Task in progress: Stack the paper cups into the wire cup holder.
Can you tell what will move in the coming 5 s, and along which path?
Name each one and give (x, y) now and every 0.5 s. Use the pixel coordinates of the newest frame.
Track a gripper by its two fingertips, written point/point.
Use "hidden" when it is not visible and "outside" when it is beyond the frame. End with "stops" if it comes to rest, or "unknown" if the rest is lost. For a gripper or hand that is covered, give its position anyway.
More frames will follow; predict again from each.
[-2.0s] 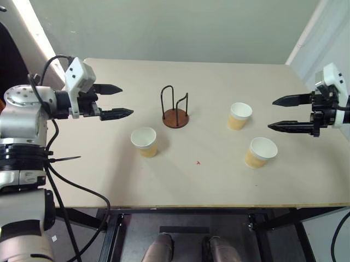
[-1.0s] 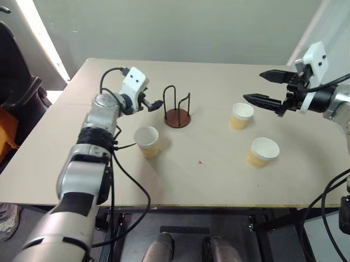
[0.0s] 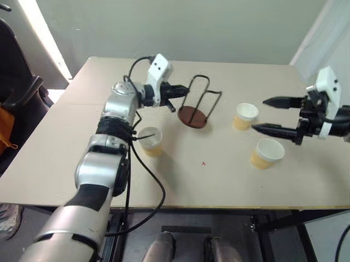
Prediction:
wire cup holder with wooden base: (198, 104) (218, 149) (216, 160) (215, 162) (214, 163) (211, 163) stops
yellow and white paper cup: (262, 152) (262, 152) (262, 152) (262, 152) (262, 152) (262, 152) (257, 141) (243, 122) (222, 142) (212, 159) (212, 159)
left gripper: (188, 88)/(189, 91) (209, 133)/(210, 135) (206, 145)/(207, 148) (191, 132)/(192, 143) (172, 115)/(174, 136) (164, 114)/(166, 145) (158, 116)/(161, 148) (157, 118)/(159, 150) (158, 121)/(161, 152) (159, 119)/(162, 150) (162, 87)/(176, 111)
right gripper: (262, 102)/(252, 126) (248, 125)/(244, 153) (250, 136)/(246, 162) (255, 138)/(251, 163) (262, 142)/(256, 165) (263, 146)/(258, 168) (257, 137)/(254, 149) (251, 118)/(245, 125) (230, 136)/(228, 147) (222, 134)/(228, 162) (247, 102)/(241, 123)

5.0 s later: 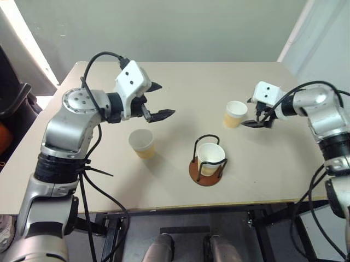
yellow and white paper cup: (240, 116) (240, 116) (240, 116) (217, 104) (219, 134) (217, 146) (213, 158) stops
yellow and white paper cup: (145, 142) (145, 142) (145, 142) (145, 142) (142, 144) (142, 144) (142, 144) (142, 144) (142, 144) (151, 127) (192, 95)
left gripper: (162, 87)/(176, 111) (161, 92)/(174, 116) (159, 93)/(172, 118) (156, 102)/(165, 129) (157, 115)/(161, 146) (153, 122)/(155, 152) (149, 123)/(151, 152) (137, 134)/(137, 159) (144, 145)/(144, 153) (149, 129)/(153, 135) (180, 93)/(188, 105)
right gripper: (247, 102)/(241, 123) (238, 114)/(234, 132) (239, 120)/(235, 124) (232, 104)/(223, 117) (229, 136)/(223, 146) (221, 139)/(224, 156) (213, 139)/(224, 164) (200, 94)/(194, 122) (201, 103)/(195, 132) (224, 116)/(222, 146) (261, 114)/(260, 144)

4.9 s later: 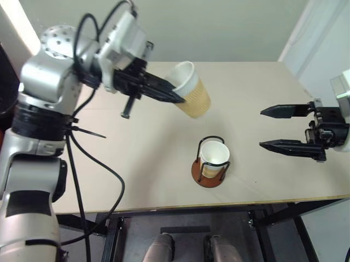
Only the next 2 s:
yellow and white paper cup: (212, 159) (216, 161) (220, 163) stops
yellow and white paper cup: (213, 158) (217, 159) (221, 160) stops
yellow and white paper cup: (189, 90) (204, 112) (219, 135) (223, 149) (224, 157)
left gripper: (177, 88)/(185, 101) (195, 112)/(200, 123) (213, 137)/(214, 145) (223, 141)/(213, 155) (229, 140)/(208, 160)
right gripper: (260, 113)/(259, 144) (264, 117)/(261, 148) (267, 120)/(263, 152) (266, 124)/(262, 155) (263, 127)/(259, 157)

